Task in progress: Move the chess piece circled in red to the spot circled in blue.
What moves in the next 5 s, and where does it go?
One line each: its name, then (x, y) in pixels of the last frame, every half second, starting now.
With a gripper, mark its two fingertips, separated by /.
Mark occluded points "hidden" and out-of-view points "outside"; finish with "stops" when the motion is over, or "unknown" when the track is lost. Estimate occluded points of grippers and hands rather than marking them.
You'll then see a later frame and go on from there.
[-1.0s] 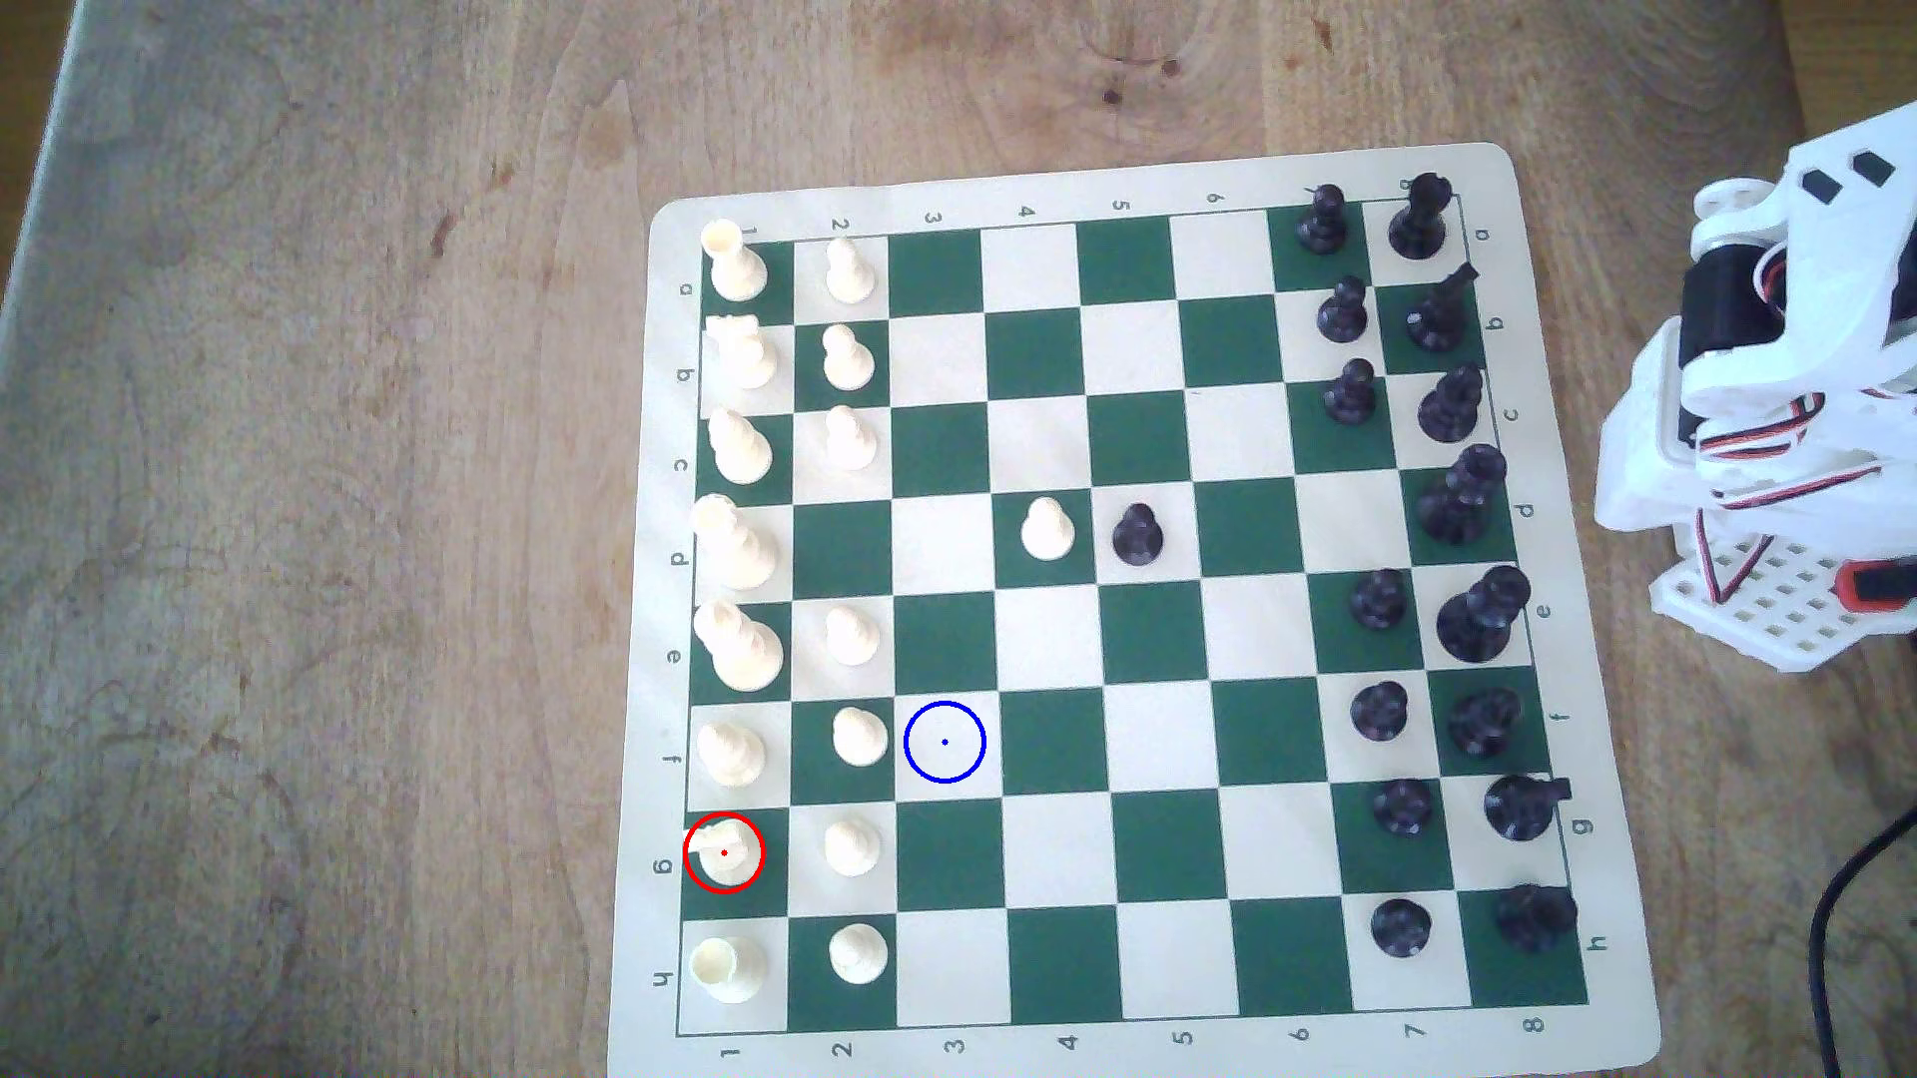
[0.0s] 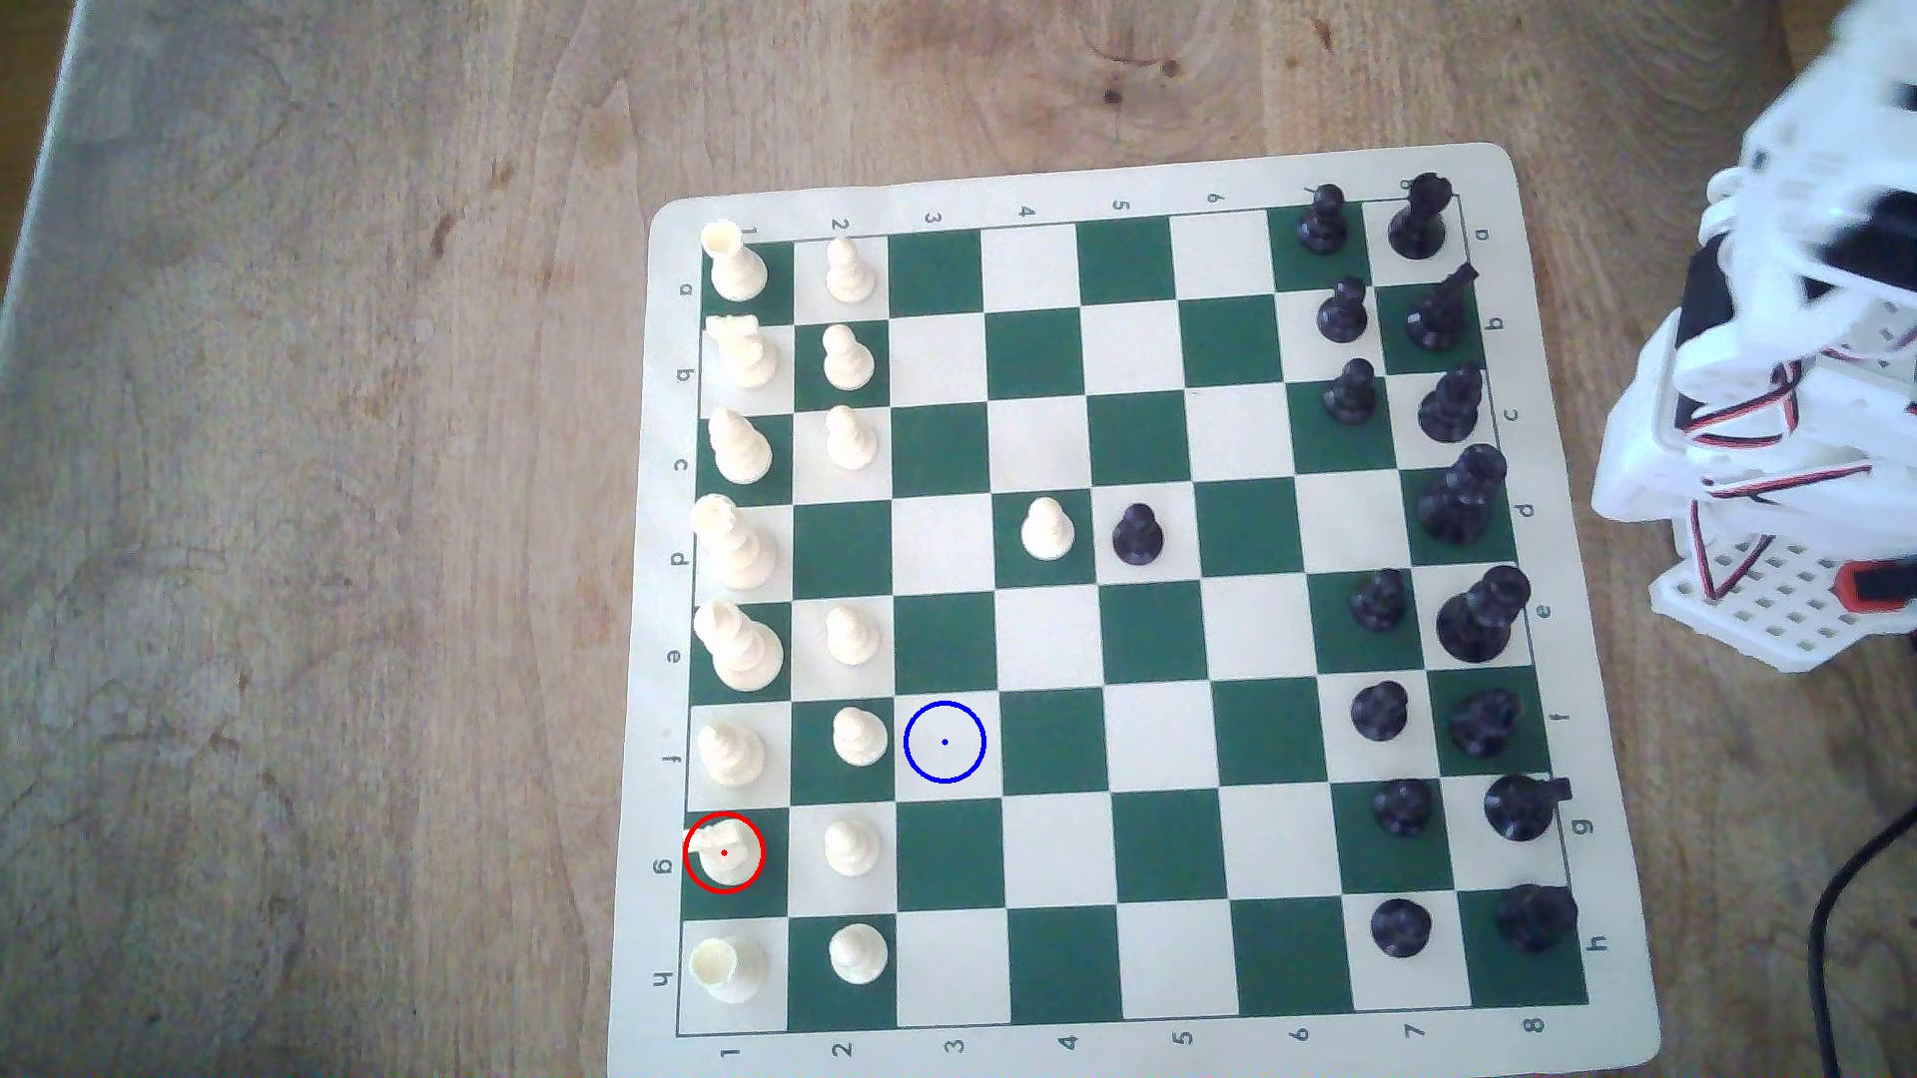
white knight chess piece: (725, 850) (725, 850) (725, 850) (725, 850) (725, 850) (725, 850) (725, 850) (725, 850) (802, 799) (879, 747) (934, 723)
gripper: outside (1151, 281)/(1151, 280) (919, 565)/(918, 560) (792, 700)/(787, 662) (749, 796)/(744, 753) (731, 854)/(725, 809) (710, 871)/(705, 830) (700, 879)/(698, 860) (689, 874)/(688, 864) (849, 822)/(846, 812) (912, 759)/(910, 750)

